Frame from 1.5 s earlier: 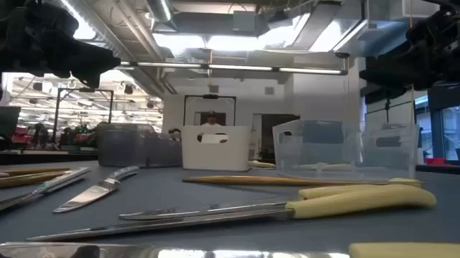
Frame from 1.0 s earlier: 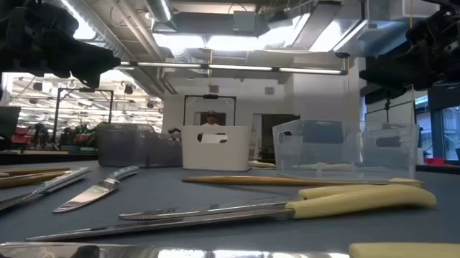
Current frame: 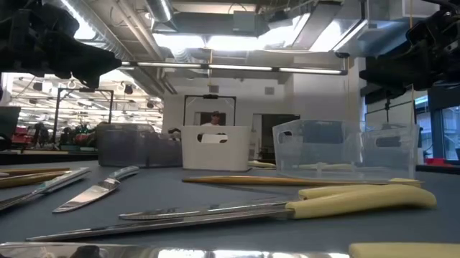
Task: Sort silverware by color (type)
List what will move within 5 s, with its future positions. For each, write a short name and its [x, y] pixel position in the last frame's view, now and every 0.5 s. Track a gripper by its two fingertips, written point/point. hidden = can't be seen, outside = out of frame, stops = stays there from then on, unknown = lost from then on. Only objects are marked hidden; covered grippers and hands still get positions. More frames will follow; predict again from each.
robot's right gripper: [367, 71]/[361, 76] [367, 70]/[361, 75] [362, 70]/[357, 77] [364, 33]/[355, 53] [343, 30]/[347, 44] [311, 42]/[324, 48] [281, 91]/[293, 94] [276, 130]/[288, 132] [268, 152]/[278, 154] [264, 163]/[275, 164] [266, 166]/[276, 165]

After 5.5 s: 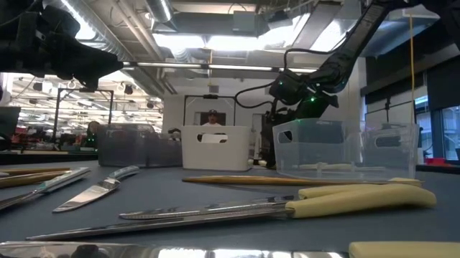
yellow-handled knife: [273, 166] [273, 166] [273, 166] [273, 150] [275, 113] [263, 80] [255, 62] [253, 58] [252, 57] [251, 55] [249, 52]
robot's left gripper: [122, 65]/[116, 59] [122, 65]/[116, 59] [122, 65]/[116, 59] [122, 65]/[116, 59] [125, 64]/[121, 58] [128, 52]/[127, 44] [140, 50]/[140, 41] [175, 42]/[177, 34] [213, 39]/[217, 31] [229, 42]/[234, 35] [229, 38]/[233, 30]
robot's right gripper: [268, 169]/[275, 169] [269, 171]/[272, 171] [271, 172]/[272, 171] [273, 150]/[274, 150] [275, 111]/[276, 112] [257, 77]/[258, 78] [246, 56]/[247, 57] [245, 53]/[246, 54] [244, 52]/[245, 53] [242, 50]/[242, 51] [239, 46]/[240, 47]

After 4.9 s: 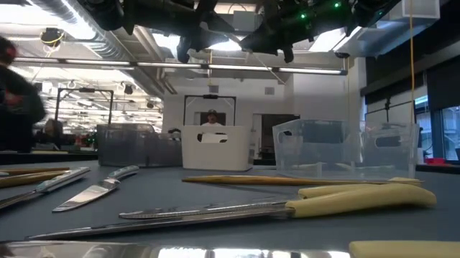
yellow-handled knife: [249, 52] [249, 50] [246, 54] [245, 57] [234, 62] [200, 75] [155, 103] [142, 126] [133, 136] [130, 140] [129, 145]
dark gray plastic bin: [139, 146] [139, 146] [139, 146] [139, 146] [139, 146] [139, 146] [139, 146] [133, 146] [128, 146] stops
robot's left gripper: [229, 38]/[233, 30] [229, 38]/[233, 30] [231, 35]/[233, 30] [230, 36]/[233, 32] [227, 35]/[229, 32] [200, 41]/[202, 38] [168, 81]/[170, 79] [159, 115]/[162, 114] [154, 125]/[157, 123] [151, 126]/[155, 124] [150, 126]/[156, 124]
robot's right gripper: [239, 46]/[240, 47] [238, 44]/[239, 45] [238, 45]/[239, 46] [237, 42]/[241, 48] [274, 25]/[278, 33] [292, 37]/[296, 43] stops

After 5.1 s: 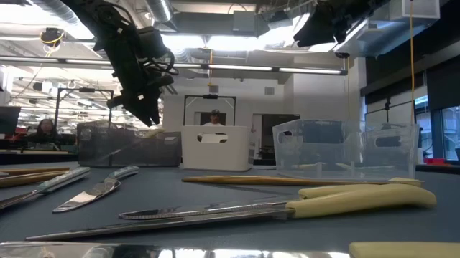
silver knife: [354, 168] [354, 168] [354, 168] [354, 168] [354, 168] [354, 168] [354, 168] [354, 168] [355, 165] [357, 160] [361, 149]
robot's left gripper: [151, 126]/[157, 124] [152, 116]/[158, 114] [164, 86]/[169, 82] [170, 80]/[175, 75] stops
robot's right gripper: [294, 40]/[298, 45] [307, 39]/[310, 43] [329, 61]/[333, 64] [350, 105]/[349, 105] [372, 141]/[366, 140] [374, 164]/[367, 161] [377, 171]/[369, 167] [380, 177]/[377, 176] [377, 174]/[377, 173] [377, 159]/[377, 159] [385, 145]/[385, 145]

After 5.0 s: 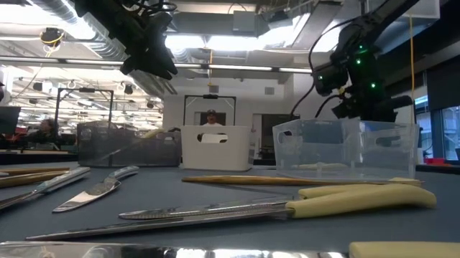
silver knife: [361, 149] [360, 128] [355, 106] [358, 97] [364, 104] [369, 111] [362, 115] [356, 117] [357, 117] [367, 115] [371, 114]
robot's right gripper: [385, 145]/[385, 145] [378, 123]/[378, 123] [372, 101]/[371, 101] [385, 92]/[384, 93] [387, 90]/[387, 91] [392, 107]/[392, 107] [385, 112]/[384, 112] [377, 114]/[376, 114] [379, 114]/[379, 114] [392, 110]/[392, 110] [393, 110]/[393, 110]

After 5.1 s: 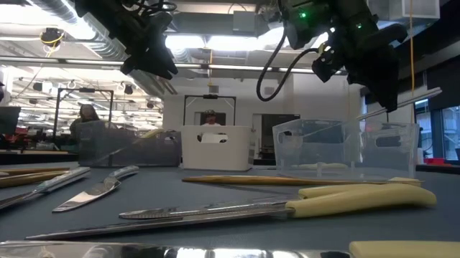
silver knife: [372, 114] [369, 120] [362, 142] stops
robot's left gripper: [172, 78]/[176, 73] [172, 78]/[176, 73] [172, 78]/[176, 73] [174, 75]/[178, 69] [171, 63]/[176, 53] [154, 56]/[162, 44] [158, 64]/[171, 54] [134, 109]/[150, 105] [130, 124]/[146, 121] [135, 135]/[150, 135] [116, 157]/[132, 158]
robot's right gripper: [392, 110]/[392, 110] [392, 110]/[390, 111] [393, 109]/[389, 111] [397, 107]/[393, 108] [373, 88]/[371, 87] [356, 68]/[356, 67] [369, 89]/[370, 89] [367, 93]/[368, 93] stops

